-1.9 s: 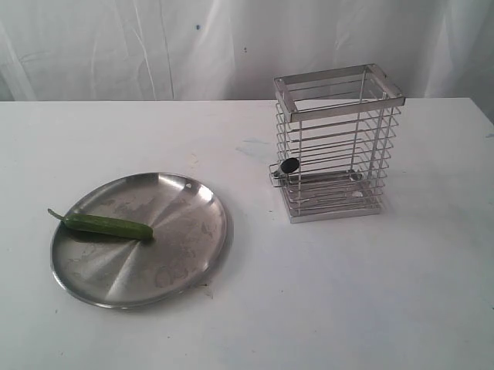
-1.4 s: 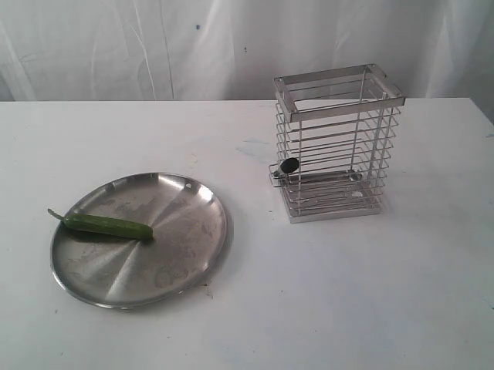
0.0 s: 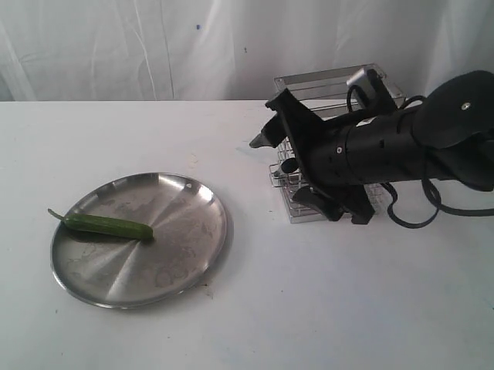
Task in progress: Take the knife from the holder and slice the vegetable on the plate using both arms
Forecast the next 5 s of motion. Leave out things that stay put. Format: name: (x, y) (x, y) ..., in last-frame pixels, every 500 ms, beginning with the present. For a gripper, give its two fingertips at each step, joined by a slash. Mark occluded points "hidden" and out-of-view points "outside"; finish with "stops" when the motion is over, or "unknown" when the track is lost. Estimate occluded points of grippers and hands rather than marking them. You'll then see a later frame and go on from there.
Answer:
black knife: (284, 170) (284, 170) (284, 170) (284, 170) (284, 170) (284, 170) (284, 170) (284, 170) (273, 173) (283, 173) (286, 174)
wire knife holder: (335, 144) (335, 144) (335, 144) (335, 144) (335, 144) (335, 144) (335, 144) (334, 144) (317, 137) (302, 135) (299, 134)
robot's right gripper: (253, 147)/(290, 197) (261, 156)/(299, 195) (287, 148)/(340, 168) (249, 148)/(287, 190) (250, 159)/(283, 196) (268, 155)/(299, 191) (271, 159)/(298, 190) (268, 164)/(287, 184) (269, 166)/(284, 177) (282, 153)/(298, 158) (281, 150)/(308, 158)

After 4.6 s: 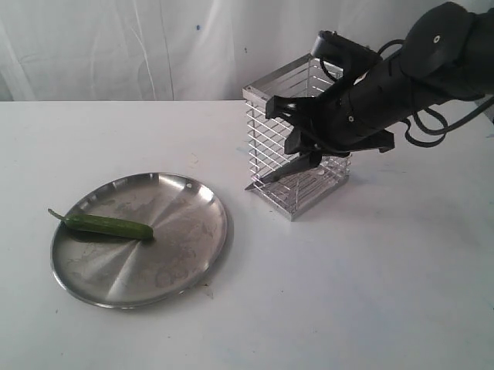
wire knife holder: (299, 134) (299, 134) (299, 134) (299, 134) (299, 134) (299, 134) (299, 132) (294, 127) (279, 119) (286, 129) (292, 138)
robot's right gripper: (283, 152)/(297, 156) (288, 144)/(319, 153) (294, 158)/(326, 174) (283, 162)/(313, 179) (284, 166)/(310, 180) (286, 171)/(303, 180) (289, 163)/(301, 168) (294, 153)/(306, 154) (295, 151)/(305, 148) (294, 151)/(306, 151) (295, 160)/(307, 160)

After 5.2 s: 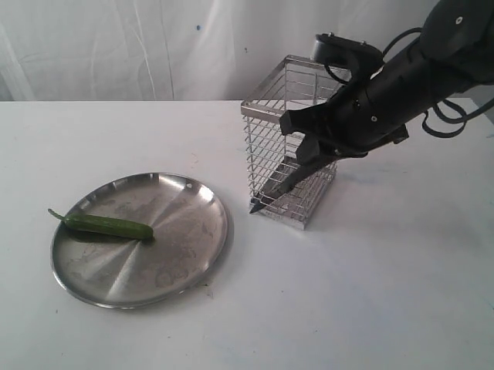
black knife: (292, 182) (292, 184) (292, 186) (295, 182) (299, 179) (310, 158) (316, 137) (273, 150) (230, 163) hidden hidden
robot's right gripper: (295, 161)/(308, 162) (307, 168)/(338, 172) (305, 169)/(335, 177) (311, 172)/(325, 177) (317, 156)/(331, 158) (324, 121)/(338, 121) (336, 92)/(351, 92) (356, 75)/(372, 72) (242, 159)/(259, 144) (185, 197)/(202, 182) (152, 221)/(171, 208)

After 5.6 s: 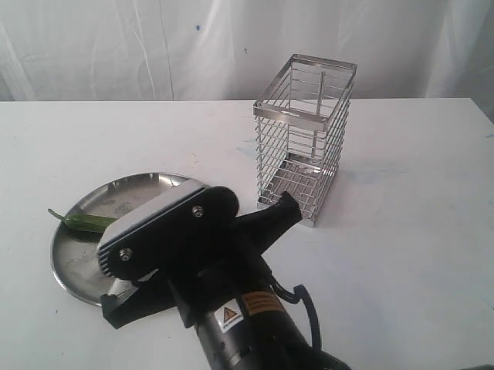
black knife: hidden hidden (235, 199) (245, 182) (225, 176) (211, 165) (206, 164) (200, 169) (199, 171) (197, 179) (207, 183)
robot's left gripper: outside outside outside outside (31, 335)/(33, 335) (98, 264)/(107, 264) (175, 224)/(185, 226) (175, 190)/(186, 192) (173, 169)/(184, 171) stops
robot's right gripper: (164, 208)/(183, 197) (225, 179)/(247, 172) (227, 193)/(249, 185) (245, 173)/(268, 167) (224, 172)/(248, 163) (213, 153)/(237, 144) (210, 152)/(236, 143) (208, 162)/(233, 153) (220, 205)/(243, 194) (226, 237)/(248, 223) (241, 227)/(263, 215)

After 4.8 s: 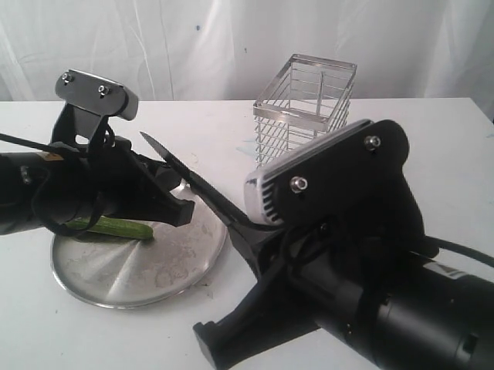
black knife: (197, 183) (222, 182) (232, 181) (212, 216) (215, 208) (226, 176) (238, 156) (245, 150) (248, 149) (252, 148) (249, 152)
robot's left gripper: (174, 171)/(185, 174) (174, 171)/(185, 174) (178, 181)/(189, 184) (111, 181)/(123, 185) (91, 190)/(115, 225) (103, 201)/(119, 235) (101, 126)/(138, 131) outside/(221, 34) (72, 185)/(95, 231) (109, 215)/(110, 262) (120, 199)/(120, 242)
robot's right gripper: (226, 240)/(247, 226) (244, 220)/(266, 209) (260, 187)/(283, 179) (231, 257)/(250, 244) (231, 234)/(252, 225) (248, 201)/(270, 196) (264, 180)/(286, 176) (266, 175)/(288, 171) (267, 174)/(290, 170) (275, 169)/(298, 165) (273, 173)/(295, 169)

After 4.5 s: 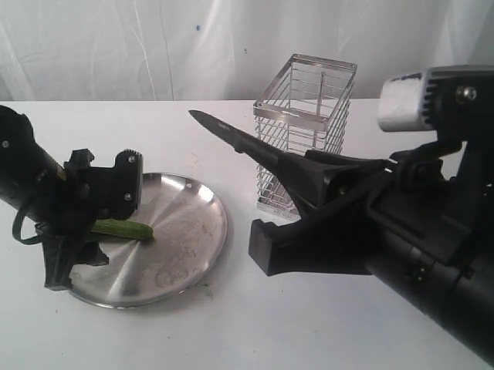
black knife: (252, 148) (249, 152) (249, 152) (264, 155) (273, 163) (256, 190) (239, 212) (224, 219) (200, 229) (180, 240) (187, 250)
green cucumber: (106, 226) (106, 226) (107, 224) (104, 227) (102, 232) (107, 248) (111, 262) (114, 267) stops
robot's left gripper: (109, 215)/(110, 262) (120, 199)/(120, 242) (118, 215)/(117, 256) (118, 220)/(122, 240) (118, 216)/(132, 230) (124, 244)/(141, 253) (114, 233)/(138, 246) (109, 222)/(137, 237) (101, 211)/(132, 225) stops
robot's right gripper: (275, 169)/(298, 165) (273, 173)/(295, 169) (274, 172)/(296, 168) (288, 156)/(310, 153) (300, 182)/(322, 177) (278, 217)/(299, 207) (253, 232)/(272, 222) (243, 235)/(258, 223) (210, 231)/(225, 220) (188, 264)/(204, 252) (205, 270)/(220, 259)

